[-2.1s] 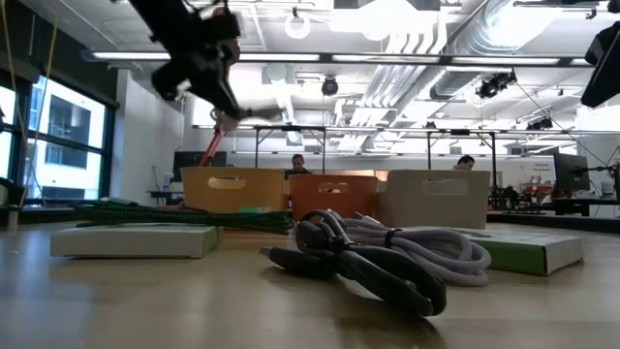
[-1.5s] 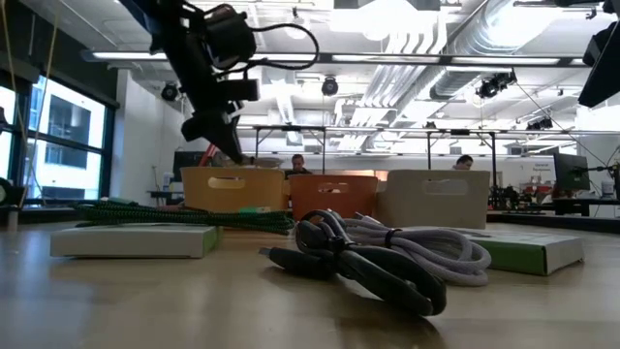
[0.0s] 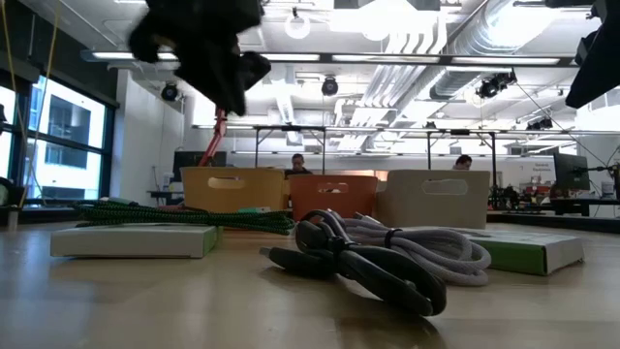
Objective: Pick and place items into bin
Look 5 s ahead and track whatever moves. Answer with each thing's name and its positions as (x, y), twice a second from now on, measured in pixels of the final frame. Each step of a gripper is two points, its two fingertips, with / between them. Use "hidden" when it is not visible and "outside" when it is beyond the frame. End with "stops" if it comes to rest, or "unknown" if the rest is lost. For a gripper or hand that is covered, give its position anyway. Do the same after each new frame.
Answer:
green braided cable: (183, 216) (183, 216) (183, 216) (183, 216) (182, 217) (181, 217) (194, 211) (221, 182) (256, 141) (251, 134) (229, 150)
robot's left gripper: (240, 113)/(230, 111) (179, 115)/(164, 111) (149, 143)/(132, 140) (160, 190)/(130, 190) (156, 209)/(124, 213) (141, 220)/(121, 224) (136, 220)/(131, 221) (208, 154)/(206, 154) (243, 111)/(243, 111) (233, 130)/(233, 130) (217, 141)/(217, 141)
robot's right gripper: (574, 90)/(567, 106) (559, 95)/(552, 104) (557, 97)/(547, 104) (562, 95)/(551, 104) (560, 93)/(549, 103) (556, 92)/(546, 101) (553, 91)/(543, 100) (553, 91)/(543, 100) (552, 90)/(544, 100) (551, 90)/(543, 100) (554, 95)/(543, 101)

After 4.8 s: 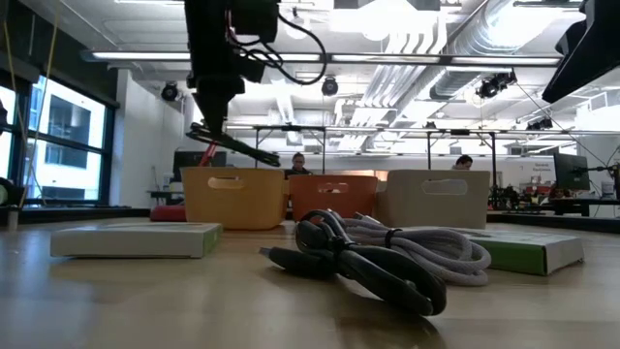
green braided cable: (233, 144) (222, 159) hidden hidden hidden hidden hidden hidden hidden hidden hidden
black coiled cable: (356, 263) (356, 263) (356, 263) (356, 263) (356, 263) (356, 263) (356, 263) (356, 263) (356, 263) (348, 264) (342, 265)
robot's left gripper: (217, 136)/(217, 136) (218, 154)/(218, 154) (222, 155)/(224, 156) (234, 153)/(242, 150) (282, 86)/(258, 70) (275, 52)/(239, 44) (312, 53)/(277, 55) (416, 123)/(366, 146) (395, 221)/(315, 252) (353, 238)/(301, 251) (312, 256)/(268, 265)
robot's right gripper: (552, 91)/(543, 100) (556, 95)/(544, 102) (561, 97)/(548, 103) (561, 97)/(548, 103) (580, 131)/(564, 137) (537, 30)/(520, 74) (527, 91)/(511, 128) outside/(613, 144) outside/(618, 140) outside/(616, 140) outside/(607, 139)

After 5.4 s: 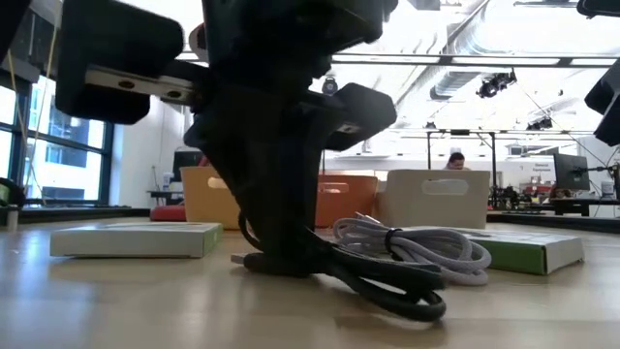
black coiled cable: (338, 266) (375, 179) (335, 106) (312, 113) (290, 120) (276, 130) (261, 140) (250, 147) hidden hidden hidden
robot's left gripper: (292, 257)/(286, 258) (328, 177)/(326, 177) (314, 103)/(312, 104) (288, 112)/(287, 112) (276, 115)/(276, 115) (272, 120)/(272, 120) (242, 132)/(242, 133) (238, 147)/(239, 148) (234, 148)/(236, 150) (237, 148)/(236, 147) (293, 94)/(286, 88)
robot's right gripper: outside/(601, 137) outside/(601, 142) outside/(600, 146) outside/(603, 146) outside/(605, 147) outside/(608, 148) outside/(605, 149) outside/(602, 145) outside/(602, 143) outside/(596, 139) (589, 113)/(567, 142)

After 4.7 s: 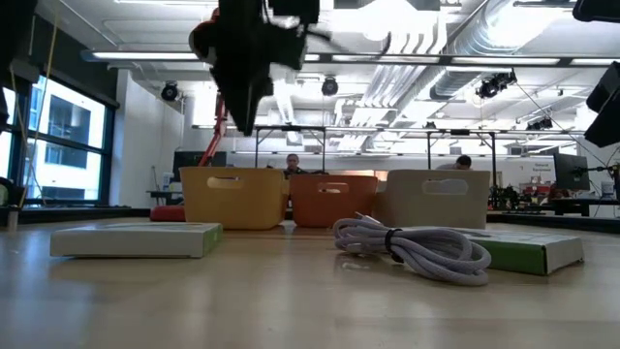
lavender braided cable: (414, 249) (414, 249) (414, 249) (414, 249) (413, 249) (410, 248) (393, 209) (377, 171) (355, 143) (329, 123) (303, 104)
robot's left gripper: (247, 135)/(242, 131) (349, 31)/(336, 25) (384, 119)/(367, 126) (394, 189)/(366, 208) (397, 229)/(366, 249) (384, 242)/(366, 253) (359, 259)/(345, 264) (351, 199)/(346, 200) (333, 115)/(331, 115) (300, 101)/(300, 101) (292, 101)/(291, 102)
robot's right gripper: (615, 106)/(587, 139) (581, 117)/(560, 144) (582, 116)/(561, 144) (585, 116)/(562, 144) (583, 120)/(562, 146) (577, 122)/(557, 146) (577, 122)/(557, 147) (581, 126)/(560, 149) (586, 130)/(564, 152) (597, 132)/(573, 155) outside/(605, 158)

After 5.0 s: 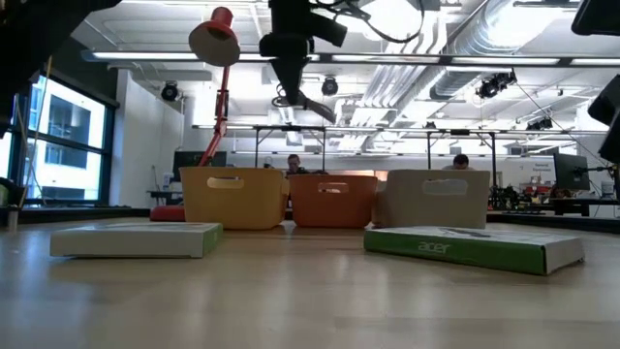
lavender braided cable: (303, 104) (277, 105) (261, 124) (249, 148) (251, 154) hidden hidden hidden hidden hidden hidden
robot's left gripper: (292, 101)/(291, 102) (276, 95)/(276, 96) (224, 148)/(225, 149) (236, 153)/(237, 154) (244, 154)/(247, 154) (235, 155)/(241, 156) (277, 127)/(280, 124) (319, 39)/(318, 30) (354, 100)/(359, 91) (397, 159)/(409, 149) (385, 211)/(398, 207)
robot's right gripper: outside/(605, 158) outside/(606, 155) outside/(594, 155) (593, 129)/(573, 153) (589, 131)/(570, 154) (599, 133)/(578, 157) (596, 132)/(576, 157) (577, 200)/(570, 217) (541, 214)/(538, 230) (528, 208)/(527, 226) (523, 211)/(521, 229)

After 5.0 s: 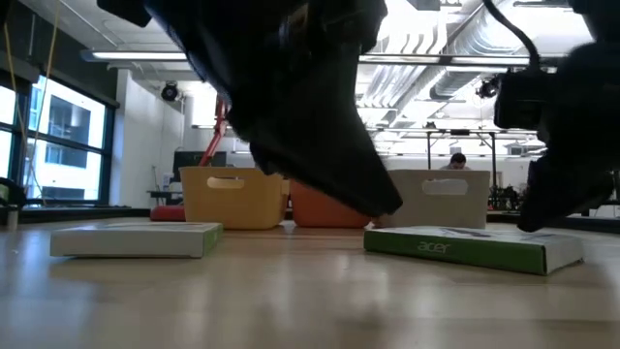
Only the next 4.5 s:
green and white Acer box: (475, 249) (475, 249) (475, 249) (467, 252) (460, 253) (454, 250) (449, 252) (449, 253) (453, 254) (449, 243)
robot's left gripper: (385, 211)/(398, 207) (380, 228)/(394, 227) (395, 264)/(413, 263) (400, 258)/(419, 257) (355, 289)/(368, 294) (343, 298)/(351, 306) (320, 261)/(324, 268) (348, 229)/(356, 232) (360, 222)/(369, 223) (357, 255)/(365, 258)
robot's right gripper: (523, 211)/(521, 229) (521, 224)/(519, 235) (523, 207)/(520, 228) (520, 225)/(520, 253) (506, 231)/(499, 262) (504, 234)/(517, 275) (489, 228)/(506, 271) (482, 241)/(500, 279) (477, 241)/(495, 278) (469, 232)/(486, 270)

